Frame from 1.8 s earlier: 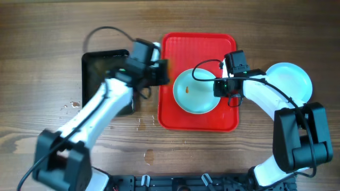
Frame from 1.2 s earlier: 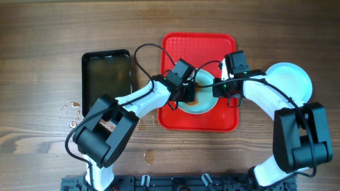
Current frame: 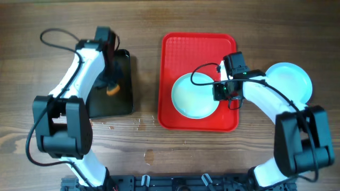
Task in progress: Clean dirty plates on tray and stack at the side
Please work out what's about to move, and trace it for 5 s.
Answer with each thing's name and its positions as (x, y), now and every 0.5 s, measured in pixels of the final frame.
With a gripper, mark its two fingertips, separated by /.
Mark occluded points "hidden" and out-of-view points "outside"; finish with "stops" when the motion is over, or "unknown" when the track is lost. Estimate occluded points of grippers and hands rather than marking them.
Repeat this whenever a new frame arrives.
green and orange sponge: (113, 85) (110, 93) (109, 95) stops
pale green plate: (195, 95) (206, 92) (211, 91) (211, 91) (211, 88) (210, 83) (209, 78) (206, 76) (202, 77) (202, 76) (203, 71)
robot's left gripper: (110, 85)/(110, 85) (104, 96)/(119, 91) (95, 84)/(121, 74) (95, 87)/(122, 77) stops
robot's right gripper: (219, 94)/(219, 94) (225, 74)/(225, 74) (232, 81)/(239, 81) (226, 88)/(230, 88) (231, 78)/(237, 78) (228, 89)/(232, 89) (227, 89)/(228, 89) (229, 69)/(229, 69) (217, 72)/(217, 72) (217, 72)/(217, 72) (216, 64)/(216, 64)

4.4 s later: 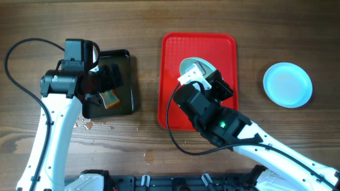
pale green plate: (201, 77) (203, 72) (203, 71) (225, 66) (259, 75) (288, 84) stops
robot's left gripper: (95, 87)/(122, 77) (95, 87)/(122, 77) (95, 87)/(122, 77) (95, 87)/(122, 77) (95, 87)/(121, 77) (95, 87)/(121, 77) (98, 88)/(124, 78) (95, 101)/(115, 87) (86, 105)/(113, 91) (78, 110)/(106, 97) (78, 110)/(106, 96)
robot's right gripper: (217, 72)/(217, 72) (217, 64)/(217, 64) (216, 64)/(217, 63) (240, 66)/(240, 66) (313, 95)/(313, 95) (274, 71)/(289, 87) (214, 88)/(237, 90) (214, 90)/(236, 94) (222, 86)/(244, 87) (232, 94)/(259, 88) (238, 101)/(268, 94)

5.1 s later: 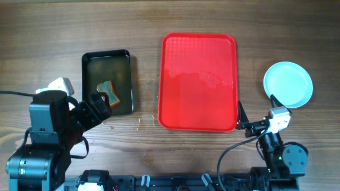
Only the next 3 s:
robot's left gripper: (78, 110)/(106, 96) (78, 110)/(106, 96) (78, 110)/(106, 96) (76, 91)/(103, 87) (94, 100)/(118, 99) stops

